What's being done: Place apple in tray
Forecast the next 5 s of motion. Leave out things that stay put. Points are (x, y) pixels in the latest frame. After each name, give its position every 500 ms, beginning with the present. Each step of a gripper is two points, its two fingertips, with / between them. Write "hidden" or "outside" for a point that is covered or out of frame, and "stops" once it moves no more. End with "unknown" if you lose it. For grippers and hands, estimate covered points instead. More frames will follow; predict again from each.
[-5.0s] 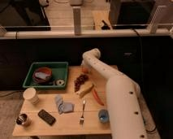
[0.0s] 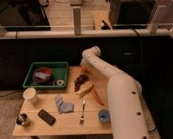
red-orange apple: (85, 69) (84, 69) (84, 69) (83, 69) (83, 69) (82, 69) (81, 69) (81, 68) (80, 68) stops
robot's right gripper: (87, 69)/(80, 64) (86, 69)/(80, 65) (86, 68)/(81, 64) (85, 67)/(81, 64) (86, 67)/(80, 64) (85, 67)/(80, 64) (85, 68)/(79, 64) (85, 68)/(78, 63) (82, 67)/(78, 64) (82, 67)/(77, 64) (81, 68)/(75, 64)

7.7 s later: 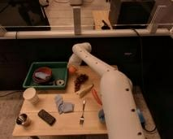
red-orange apple: (72, 69) (72, 68) (67, 69) (61, 70) (58, 70) (57, 72) (58, 75) stops
robot's right gripper: (71, 68)/(68, 67) (70, 67)/(69, 67) (65, 67)/(64, 67) (60, 69)/(54, 69) (63, 69)/(48, 68) (62, 70)/(47, 69) stops

